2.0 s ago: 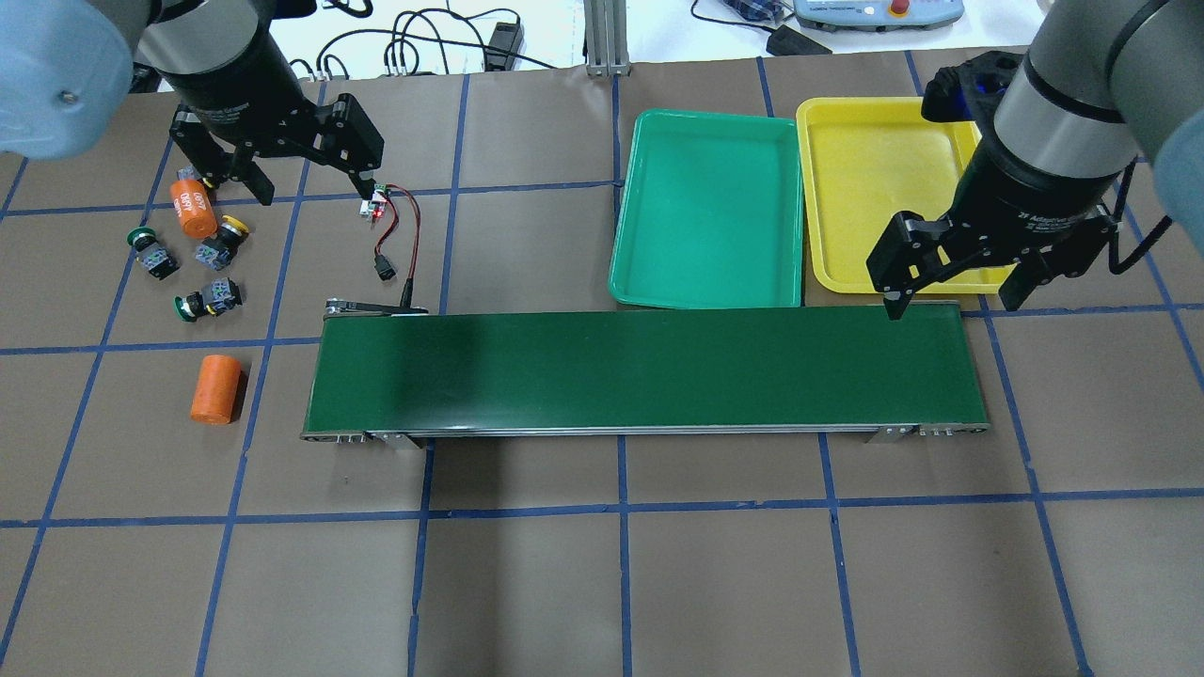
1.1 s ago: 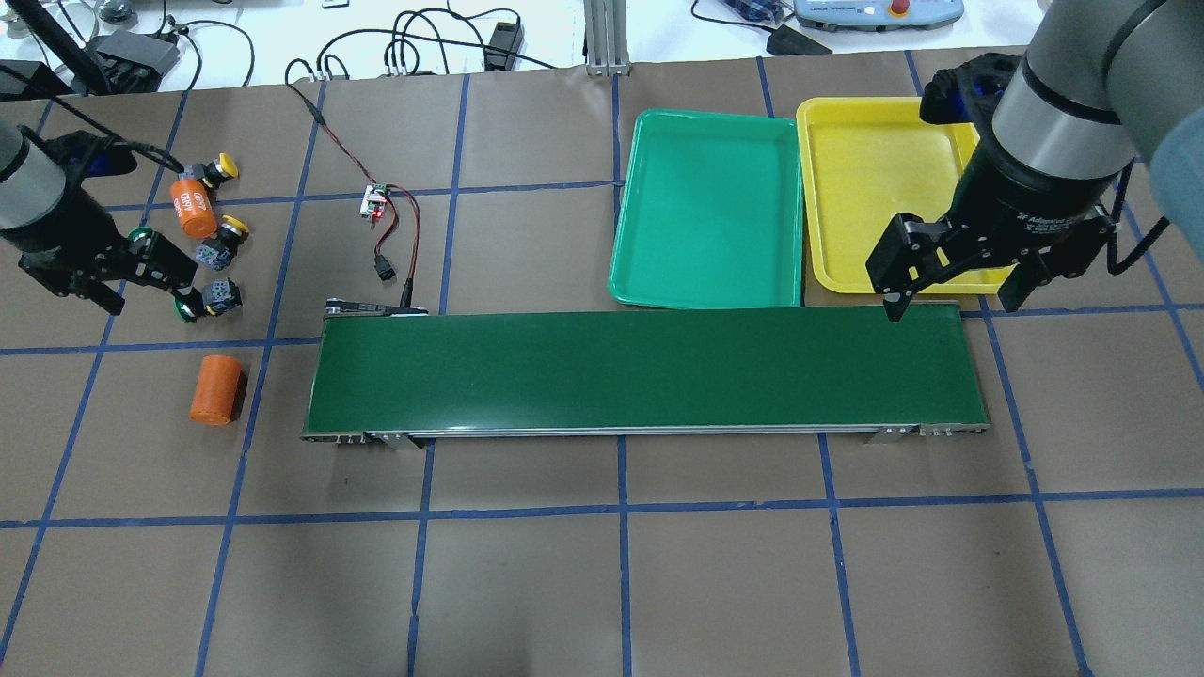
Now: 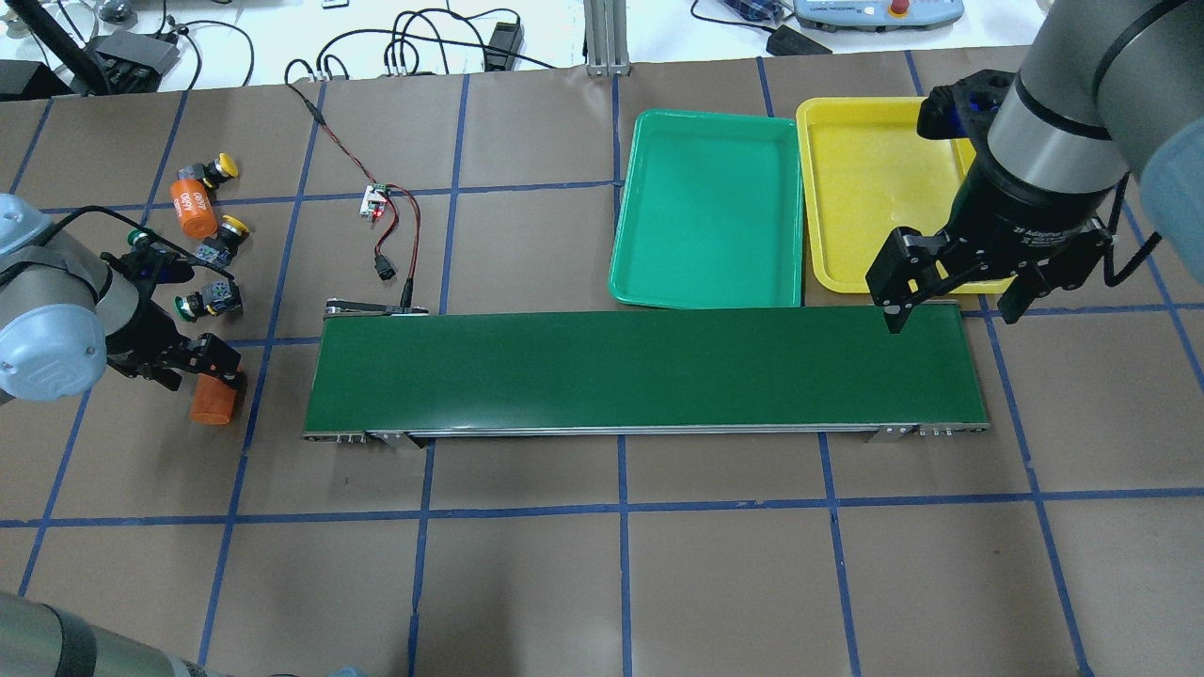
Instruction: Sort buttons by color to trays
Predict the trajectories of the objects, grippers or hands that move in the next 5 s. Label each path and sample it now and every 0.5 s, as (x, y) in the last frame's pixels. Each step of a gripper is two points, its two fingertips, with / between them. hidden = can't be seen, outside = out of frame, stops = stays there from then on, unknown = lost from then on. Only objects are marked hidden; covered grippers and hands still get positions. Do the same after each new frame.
plain orange cylinder: (216, 389) (217, 383) (273, 352) (344, 351) (363, 357) (381, 362) (395, 362) (416, 353) (433, 353) (446, 354) (460, 354)
robot's left gripper: (192, 388)/(237, 387) (198, 373)/(232, 368) (263, 349)/(298, 332) (335, 368)/(366, 342) (357, 390)/(384, 361) (365, 378)/(391, 349) (341, 364)/(392, 312) (228, 295)/(296, 265) (192, 257)/(245, 266) (191, 270)/(224, 297) (209, 292)/(230, 311)

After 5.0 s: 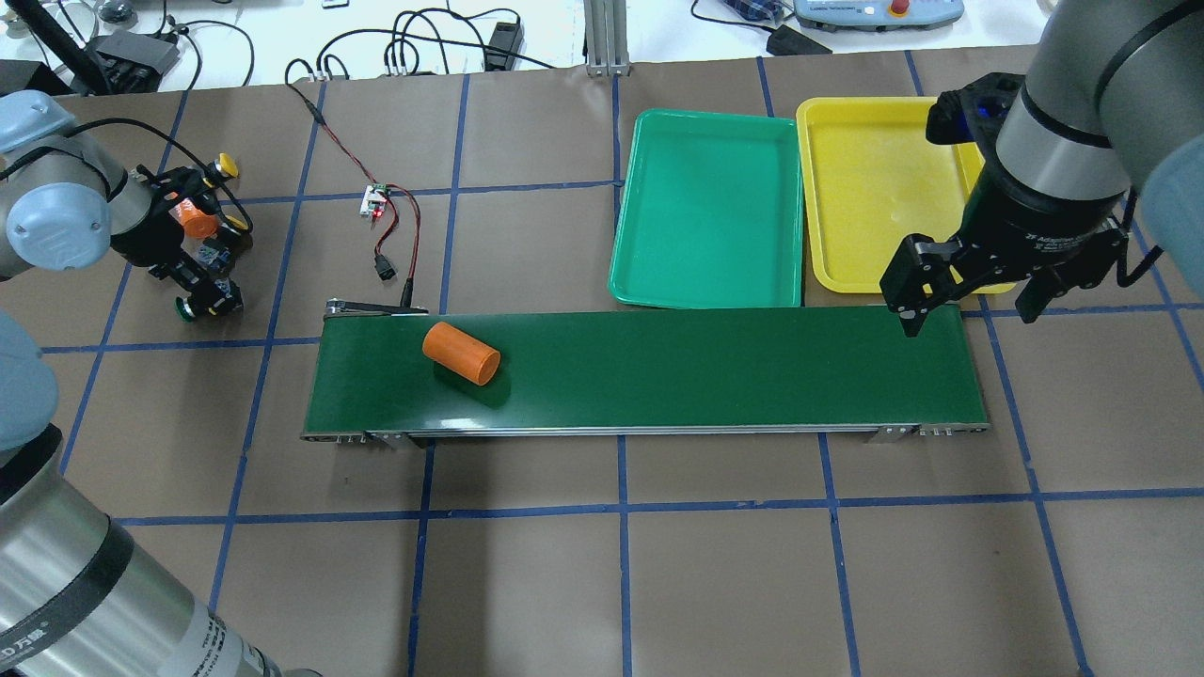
plain orange cylinder: (461, 354) (475, 353) (489, 352) (502, 352) (517, 352) (531, 354) (543, 353) (561, 352) (576, 352) (584, 352) (603, 352)
green push button: (209, 301) (253, 320) (297, 339) (341, 358) (371, 371) (386, 372) (398, 372) (415, 371) (430, 370) (437, 370) (456, 370)
yellow push button: (222, 243) hidden hidden hidden hidden hidden (222, 243) (222, 243) (222, 243) (223, 243) (239, 261)
robot's left gripper: (210, 292)/(230, 311) (202, 295)/(225, 301) (249, 322)/(281, 316) (336, 358)/(371, 347) (362, 372)/(394, 363) (321, 336)/(390, 315) (220, 238)/(290, 232) (185, 224)/(244, 224) (190, 242)/(247, 241) (202, 250)/(249, 249) (221, 254)/(246, 253)
robot's right gripper: (910, 327)/(1016, 315) (910, 319)/(1016, 307) (912, 307)/(1018, 294) (917, 281)/(1023, 270) (913, 285)/(1019, 274) (914, 289)/(1020, 278) (913, 292)/(1018, 281) (910, 300)/(1014, 290) (910, 304)/(1014, 293) stops

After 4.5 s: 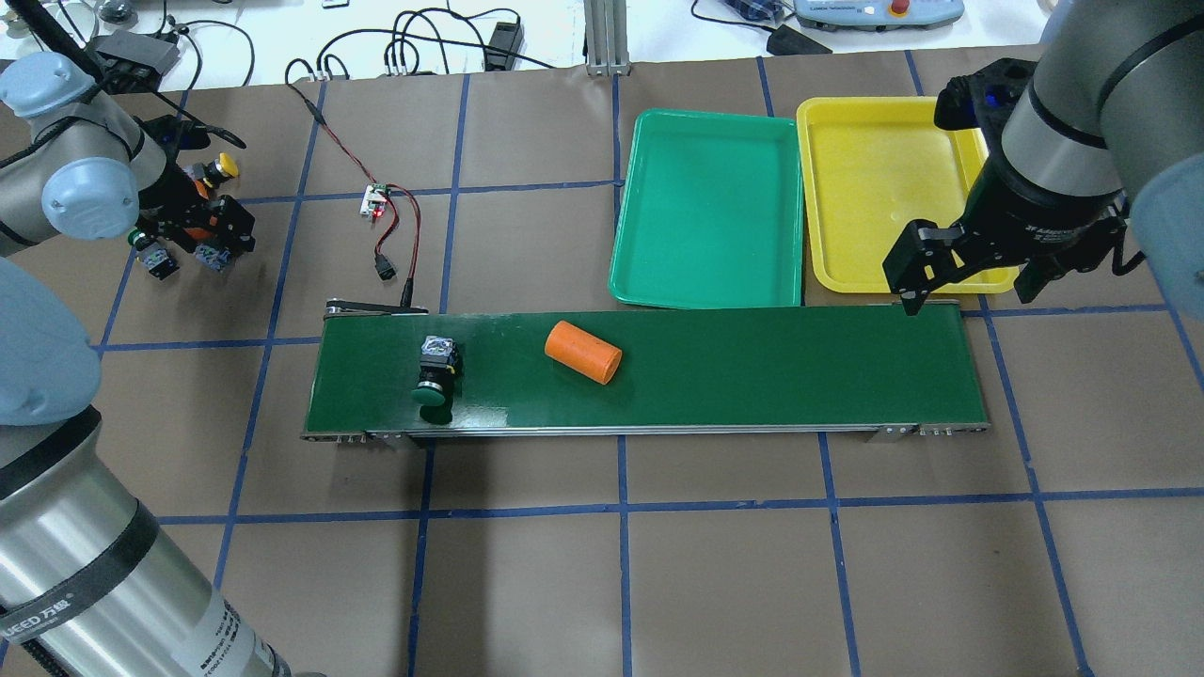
plain orange cylinder: (583, 352) (602, 352) (620, 352) (635, 352) (649, 352) (661, 355) (673, 359) (686, 361) (703, 359) (717, 359) (733, 359)
green push button: (436, 370) (455, 370) (474, 370) (487, 370) (501, 370) (515, 370) (529, 370) (543, 370) (560, 369) (574, 369) (588, 369)
yellow push button: (222, 243) (239, 260) (260, 281) (320, 331) (371, 369) (385, 364) (399, 359) (414, 355) (431, 355) (445, 355) (458, 355)
robot's left gripper: (201, 250)/(249, 249) (221, 253)/(246, 252) (247, 292)/(274, 287) (329, 358)/(361, 350) (358, 379)/(390, 371) (354, 363)/(402, 350) (260, 298)/(331, 280) (134, 257)/(200, 236) (127, 202)/(187, 186) (153, 213)/(208, 197) (177, 217)/(216, 205)
robot's right gripper: (910, 306)/(1014, 295) (910, 311)/(1013, 300) (909, 312)/(1012, 301) (910, 319)/(1013, 307) (911, 321)/(1014, 309) (911, 323)/(1014, 311) (911, 324)/(1014, 312) (911, 325)/(1014, 313) (911, 333)/(1013, 321) (909, 343)/(1011, 331) (910, 345)/(1012, 334)

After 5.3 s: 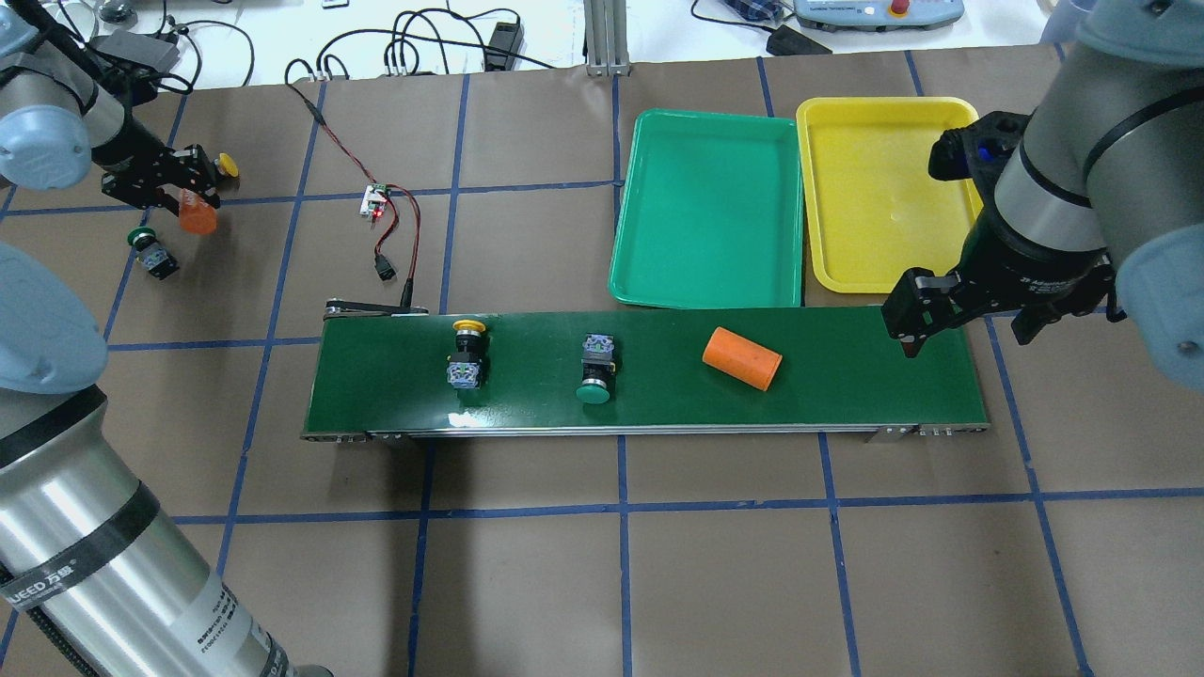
plain orange cylinder: (741, 359) (755, 359) (769, 357) (784, 357) (800, 357) (814, 357) (828, 357) (844, 358) (860, 359) (875, 360) (890, 360)
green push button: (596, 369) (610, 369) (624, 368) (639, 368) (653, 367) (668, 367) (683, 367) (696, 366) (710, 365) (717, 352) (730, 279)
yellow push button: (467, 355) (480, 354) (492, 353) (507, 353) (522, 352) (536, 352) (550, 352) (564, 352) (579, 352) (593, 352) (607, 352)
orange cylinder with white print: (194, 203) (219, 233) (278, 291) (316, 322) (354, 352) (378, 364) (395, 365) (410, 364) (424, 363) (440, 363) (455, 363)
robot's left gripper: (187, 214)/(216, 204) (211, 244)/(244, 226) (276, 316)/(307, 289) (351, 363)/(377, 333) (363, 378)/(388, 348) (332, 377)/(379, 327) (263, 300)/(330, 261) (154, 256)/(225, 230) (119, 251)/(185, 228) (122, 255)/(182, 232) (135, 269)/(190, 247)
robot's right gripper: (910, 346)/(1012, 334) (914, 343)/(1017, 332) (921, 331)/(1023, 332) (891, 324)/(989, 336) (857, 320)/(952, 332) (754, 304)/(840, 317) (699, 331)/(778, 348) (676, 347)/(751, 361) (683, 362)/(752, 372) (706, 365)/(738, 370) (709, 281)/(742, 285)

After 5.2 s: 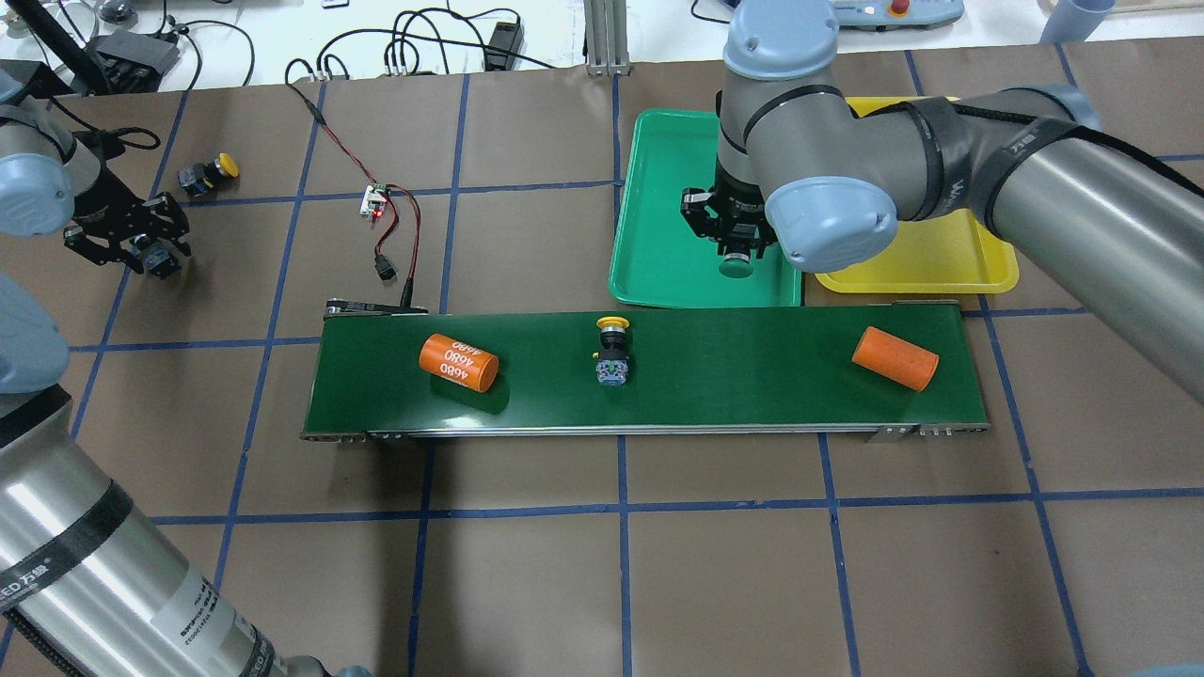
plain orange cylinder: (896, 359) (911, 359) (925, 359) (939, 358) (954, 359) (991, 366) (1031, 380) (1075, 413) (1109, 439) (1124, 456) (1131, 463)
green push button: (739, 244) (751, 220) (750, 229) (747, 240) (745, 246) (745, 246) (745, 246) hidden hidden hidden hidden
yellow push button: (611, 352) (627, 350) (640, 350) (653, 350) (664, 350) (684, 350) (702, 350) (717, 349) (730, 348) (739, 349) (744, 344)
orange cylinder with white print: (459, 363) (473, 363) (486, 362) (499, 361) (510, 361) (529, 362) (546, 363) (561, 363) (575, 363) (589, 363) (600, 362)
green push button: (152, 252) (161, 240) (234, 263) (312, 290) (358, 310) (379, 340) (397, 361) (411, 361) (425, 361) (439, 361) (449, 361)
robot's left gripper: (139, 268)/(188, 250) (159, 257)/(185, 247) (230, 263)/(259, 254) (333, 312)/(362, 307) (366, 356)/(395, 354) (341, 368)/(394, 366) (264, 249)/(332, 249) (189, 179)/(242, 192) (166, 152)/(205, 177) (187, 164)/(220, 189) (197, 174)/(222, 191)
robot's right gripper: (723, 251)/(756, 254) (742, 221)/(772, 222) (735, 232)/(765, 234) (719, 219)/(788, 224) (760, 254)/(845, 262) (777, 293)/(867, 302) (739, 305)/(821, 316) (712, 324)/(789, 333) (698, 335)/(771, 343) (718, 358)/(764, 363) (735, 337)/(768, 341)

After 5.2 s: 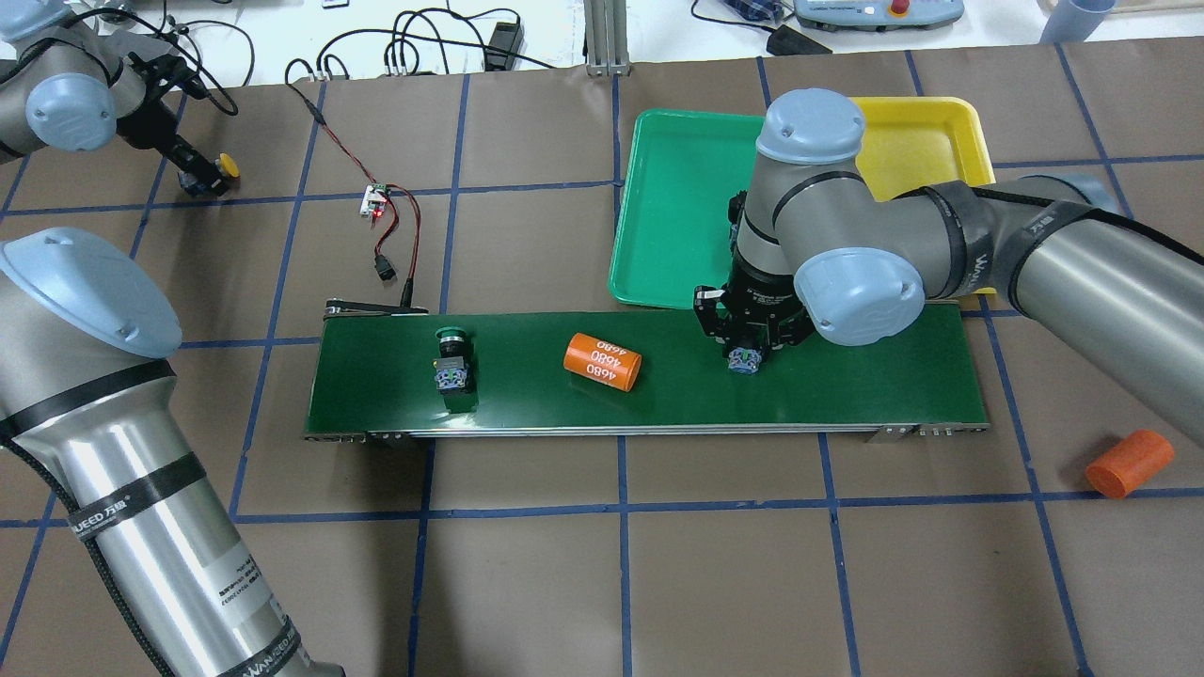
yellow push button: (745, 340) (816, 251) (907, 201) (914, 205) (907, 218) (903, 228) stops
orange cylinder with white print: (602, 361) (619, 361) (639, 361) (653, 361) (667, 361) (681, 361) (694, 361) (707, 361) (723, 361) (738, 361) (747, 359)
green push button: (451, 361) (468, 361) (487, 359) (502, 359) (516, 359) (529, 359) (542, 359) (556, 359) (571, 358) (585, 357) (593, 357)
yellow push button: (209, 175) (219, 178) (242, 183) (285, 224) (334, 260) (372, 300) (381, 333) (388, 350) (401, 357) (414, 365) (423, 365)
robot's left gripper: (204, 181)/(221, 193) (212, 175)/(232, 181) (235, 196)/(260, 198) (266, 239)/(297, 237) (312, 273)/(346, 266) (362, 317)/(397, 310) (367, 352)/(403, 345) (369, 367)/(405, 360) (345, 340)/(410, 327) (309, 250)/(391, 239) (289, 197)/(381, 190)
robot's right gripper: (751, 306)/(784, 310) (845, 230)/(879, 232) (888, 212)/(920, 211) (898, 215)/(929, 214) (885, 212)/(943, 210) (871, 205)/(945, 200) (875, 208)/(951, 203) (875, 217)/(951, 213) (878, 218)/(955, 214) (896, 243)/(982, 238) (884, 278)/(976, 279)

